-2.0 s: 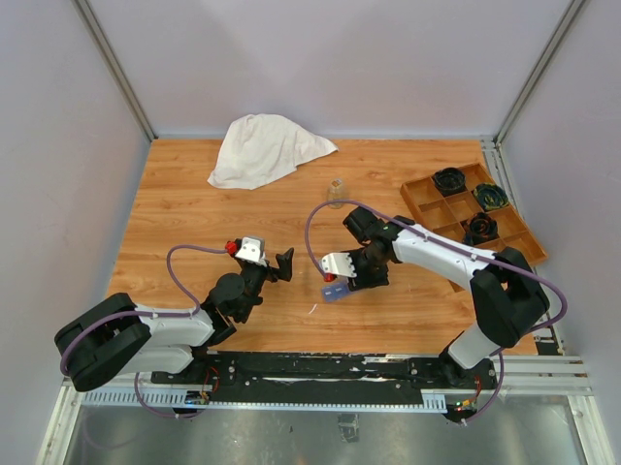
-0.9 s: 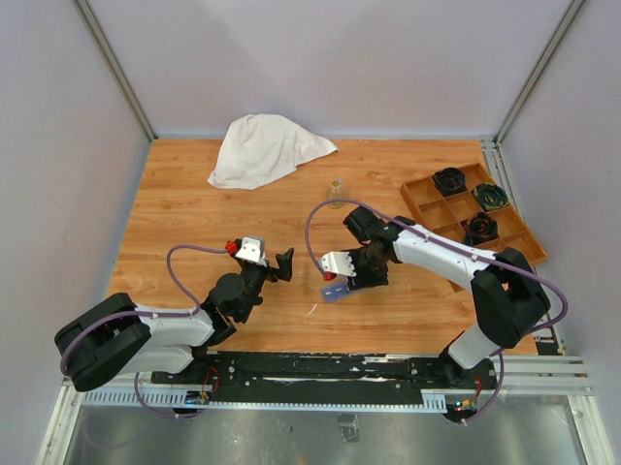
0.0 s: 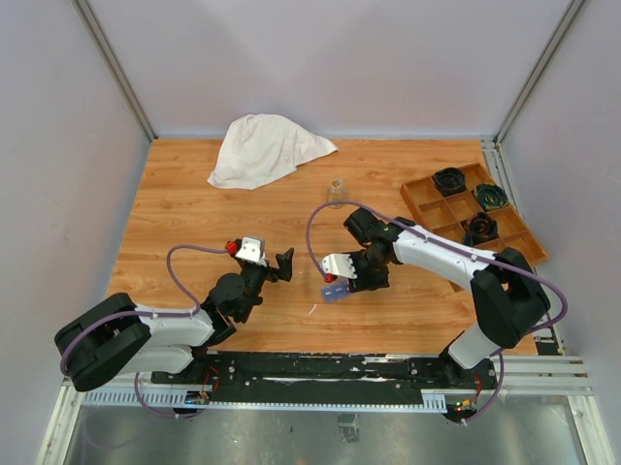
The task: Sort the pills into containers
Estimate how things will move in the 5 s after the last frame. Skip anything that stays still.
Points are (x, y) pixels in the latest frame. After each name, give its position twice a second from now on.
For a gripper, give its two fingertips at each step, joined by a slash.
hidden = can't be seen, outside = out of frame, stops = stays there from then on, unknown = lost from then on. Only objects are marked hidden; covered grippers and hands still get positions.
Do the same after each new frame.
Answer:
white pill bottle: hidden hidden hidden (359, 277) (361, 275) (363, 249) (364, 228) stops
robot's left gripper: (260, 238)/(292, 246) (260, 238)/(292, 247) (260, 238)/(292, 246) (260, 238)/(292, 246) (265, 238)/(297, 247) (261, 244)/(289, 247) (254, 248)/(285, 247) (244, 249)/(275, 247) (244, 254)/(271, 252) (247, 255)/(267, 255) (251, 254)/(265, 254)
robot's right gripper: (371, 288)/(366, 271) (371, 288)/(366, 271) (370, 287)/(365, 270) (370, 287)/(365, 270) (367, 287)/(364, 270) (343, 239)/(347, 222) (349, 243)/(351, 223) stops

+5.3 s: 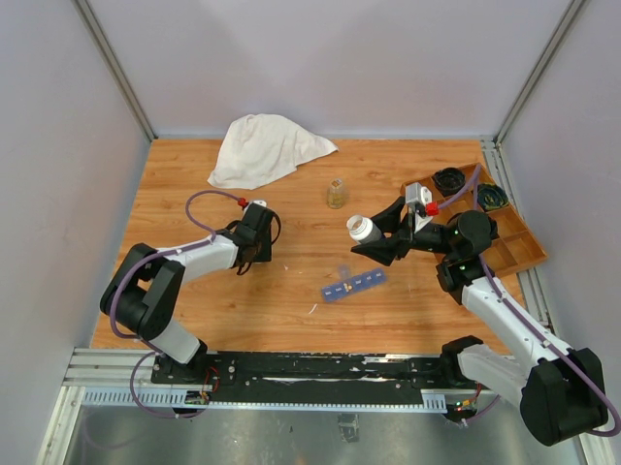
white pill bottle: (367, 231) (367, 231) (367, 231) (366, 233) (363, 243) (359, 258) (358, 261) (358, 261) (358, 259) (360, 259) (362, 264)
white bottle cap: hidden (259, 261) (259, 261) (269, 255) (292, 246) (314, 248) (327, 252) (336, 256) (339, 256) (343, 257) (344, 261)
robot's left gripper: (254, 254)/(265, 254) (252, 257)/(267, 257) (252, 258)/(268, 258) (256, 258)/(268, 258) (298, 242)/(304, 245) (316, 247)/(317, 252) (327, 248)/(329, 252) (335, 254)/(337, 258) (337, 254)/(341, 257) (341, 255)/(345, 259) (346, 258)/(349, 265)
robot's right gripper: (352, 245)/(354, 225) (352, 245)/(354, 225) (352, 245)/(354, 225) (352, 245)/(354, 225) (356, 256)/(356, 234) (352, 274)/(351, 252) (347, 277)/(346, 255) (347, 275)/(346, 254) (348, 273)/(348, 252) (350, 274)/(351, 253) (353, 279)/(354, 259)

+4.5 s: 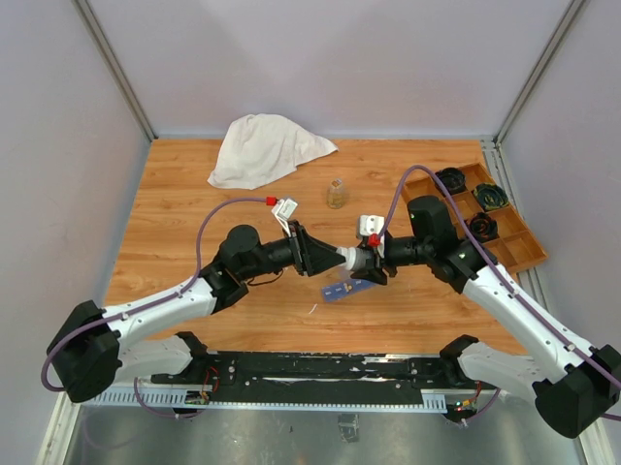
robot's left gripper: (341, 255)/(345, 259) (346, 258)/(349, 265) (347, 261)/(348, 275) (336, 247)/(343, 286) (307, 266)/(315, 291) (320, 239)/(334, 248) (333, 246)/(349, 253) (341, 251)/(349, 256) (345, 258)/(350, 271) (343, 253)/(344, 287) (317, 232)/(329, 276)

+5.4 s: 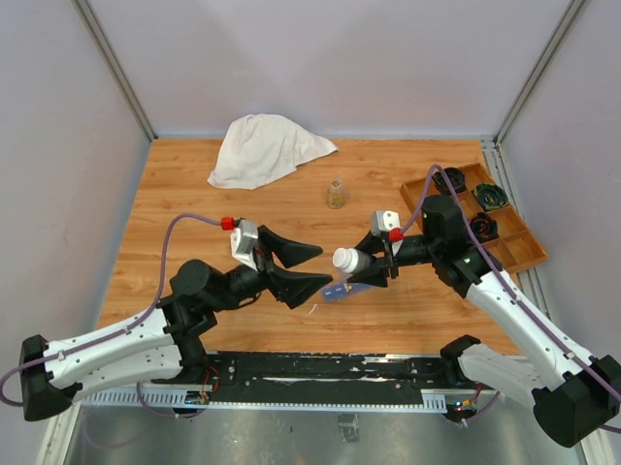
robot's left gripper: (322, 248)/(332, 274) (329, 241)/(353, 255) (334, 248)/(352, 260) (343, 255)/(353, 263) (348, 262)/(350, 278) (347, 241)/(347, 285) (322, 240)/(331, 272) (330, 246)/(351, 262) (339, 251)/(352, 260) (346, 254)/(354, 262) (351, 260)/(355, 278)

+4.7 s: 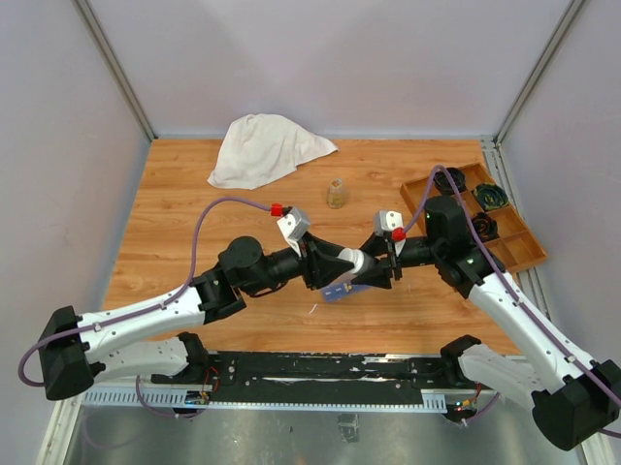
robot's left gripper: (349, 256)/(355, 265) (351, 259)/(351, 290) (334, 238)/(342, 278) (335, 247)/(356, 269) (337, 244)/(361, 258) (345, 252)/(357, 259) (347, 254)/(354, 269) (348, 241)/(353, 280) (319, 246)/(329, 281) (334, 238)/(357, 256) (340, 244)/(360, 255)

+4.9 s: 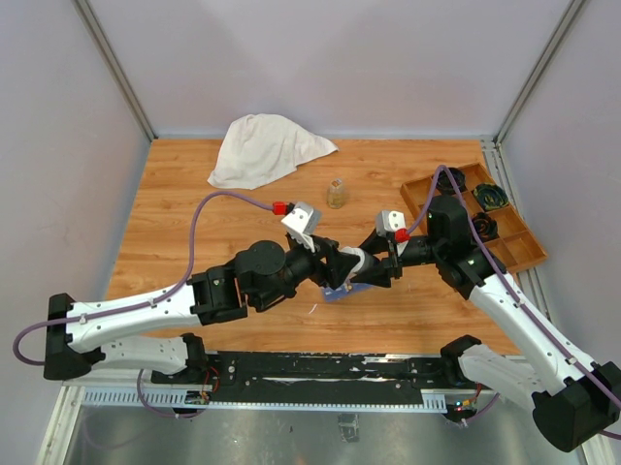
robot's left gripper: (339, 243)/(359, 255) (349, 251)/(361, 259) (354, 255)/(361, 268) (355, 255)/(357, 281) (346, 242)/(353, 286) (317, 252)/(326, 286) (330, 243)/(352, 258) (340, 244)/(357, 254) (348, 251)/(358, 257) (355, 261)/(359, 275) (348, 247)/(350, 291)

